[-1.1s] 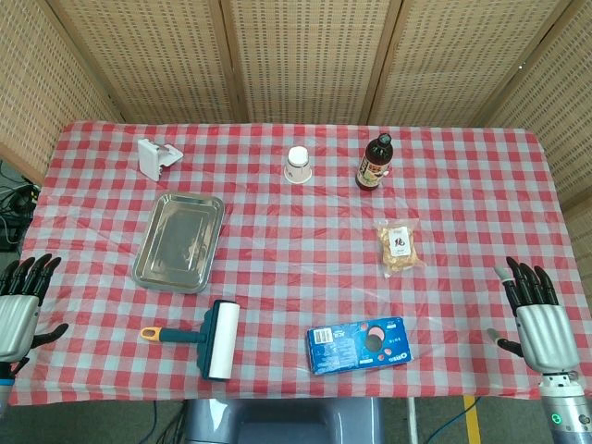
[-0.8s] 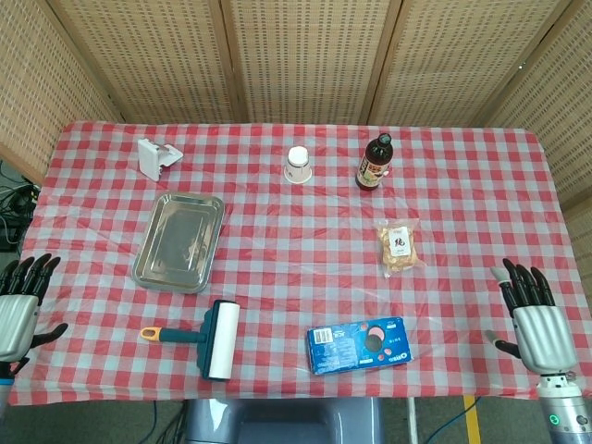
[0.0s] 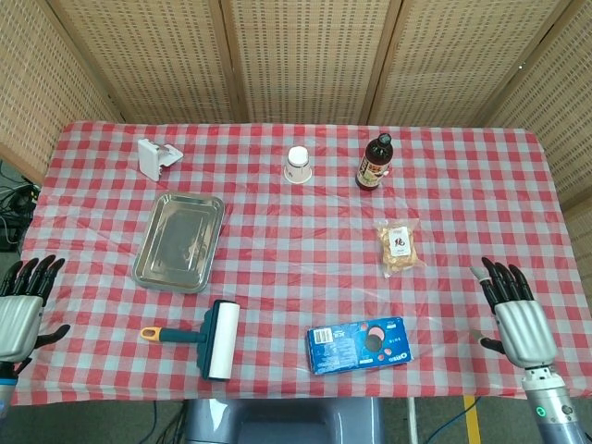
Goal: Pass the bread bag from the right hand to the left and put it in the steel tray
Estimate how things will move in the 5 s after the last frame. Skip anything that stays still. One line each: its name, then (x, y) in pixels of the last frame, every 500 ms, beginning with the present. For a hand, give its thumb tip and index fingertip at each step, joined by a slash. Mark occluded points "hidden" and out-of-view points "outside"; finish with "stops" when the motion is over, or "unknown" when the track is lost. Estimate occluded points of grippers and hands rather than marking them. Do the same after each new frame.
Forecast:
clear bread bag with white label: (399, 247) (399, 247) (399, 247) (398, 247) (386, 248) (351, 240) (302, 231) (288, 243) stops
left hand: (69, 327)/(64, 259) (69, 323)/(63, 256) (66, 318)/(57, 252) (68, 317)/(61, 251) (68, 317)/(61, 251) (70, 319)/(63, 251) (75, 320)/(69, 253) (73, 318)/(66, 253) (71, 318)/(64, 252) (79, 319)/(72, 253) (97, 309)/(92, 244)
right hand: (470, 331)/(471, 267) (441, 290)/(437, 223) (421, 278)/(413, 222) (411, 274)/(405, 221) (398, 267)/(391, 223) (367, 258)/(355, 213) (318, 246)/(303, 199) (301, 257)/(279, 206) (334, 253)/(314, 194) (426, 277)/(419, 213) (462, 299)/(463, 236)

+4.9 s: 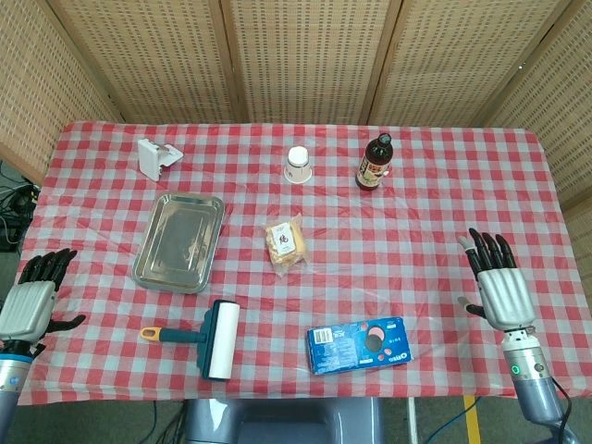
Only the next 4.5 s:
clear bread bag with white label: (286, 245) (286, 245) (286, 245) (286, 245) (286, 246) (286, 246) (262, 225) (209, 227) (185, 241) (179, 248)
left hand: (85, 316)/(77, 251) (144, 280)/(152, 216) (213, 257)/(236, 201) (260, 263)/(278, 207) (283, 267)/(302, 213) (290, 260)/(304, 219) (267, 236)/(276, 197) (209, 239)/(213, 207) (180, 251)/(185, 201) (169, 255)/(173, 193)
right hand: (459, 300)/(459, 238) (474, 294)/(481, 230) (486, 290)/(500, 224) (492, 288)/(511, 221) (495, 286)/(518, 219) (499, 284)/(525, 217) (498, 285)/(524, 218) (487, 290)/(509, 223) (480, 291)/(500, 224) (479, 292)/(499, 225)

